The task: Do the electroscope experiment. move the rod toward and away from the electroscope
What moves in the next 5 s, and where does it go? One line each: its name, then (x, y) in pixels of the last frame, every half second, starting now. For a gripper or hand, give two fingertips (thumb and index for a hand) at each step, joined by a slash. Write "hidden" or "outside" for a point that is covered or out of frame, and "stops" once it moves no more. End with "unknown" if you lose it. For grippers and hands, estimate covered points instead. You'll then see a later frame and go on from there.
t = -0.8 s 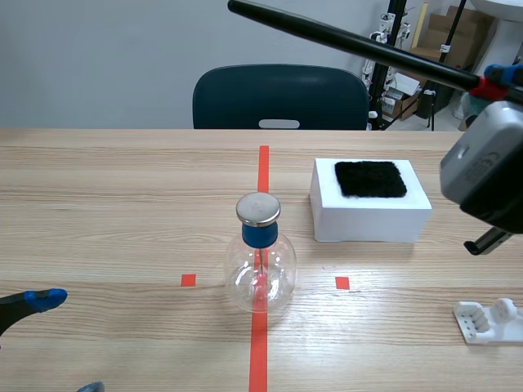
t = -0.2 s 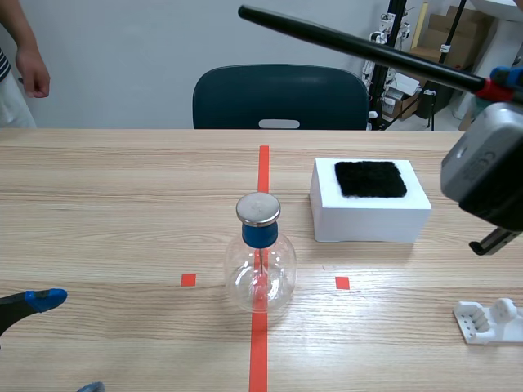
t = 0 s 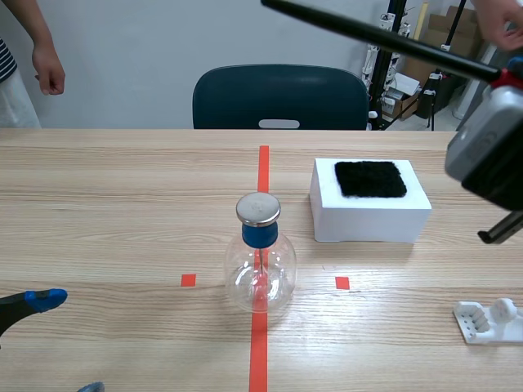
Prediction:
black rod with red end: (394, 41) (369, 62) (352, 120) (337, 165) (337, 163) hidden hidden hidden hidden (511, 52) (504, 78)
right gripper: (510, 65)/(489, 91) (483, 42)/(472, 74) (448, 89)/(444, 117) (421, 127)/(423, 152) (423, 127)/(424, 151) outside outside outside outside outside outside
hand on the left: (46, 92)/(56, 92) (25, 100)/(36, 100) (27, 106)/(37, 105) (29, 110)/(39, 110) (41, 109)/(51, 108) (84, 100)/(92, 100) (126, 90)/(134, 91) (166, 82)/(173, 83) (193, 77)/(203, 78) (195, 83)/(205, 84) (168, 77)/(178, 83)
hand on the right: (518, 34)/(508, 47) (450, 60)/(442, 74) (444, 56)/(438, 66) (446, 53)/(441, 60) (470, 54)/(465, 60) (453, 52)/(450, 58) (435, 50)/(434, 57) (422, 50)/(422, 57) (427, 57)/(424, 64) (417, 55)/(412, 63) (404, 50)/(398, 59)

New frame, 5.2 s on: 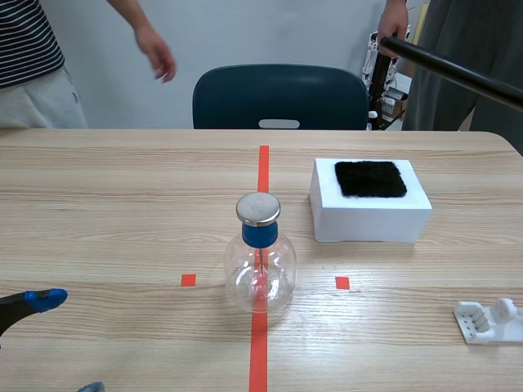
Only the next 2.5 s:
hand on the left: (156, 73)/(166, 81) (28, 113)/(40, 117) (0, 103)/(0, 104) outside outside outside
hand on the right: (400, 47)/(393, 58) (414, 48)/(405, 60) (413, 49)/(405, 62) (416, 50)/(408, 62) (420, 50)/(410, 61) (423, 51)/(412, 60)

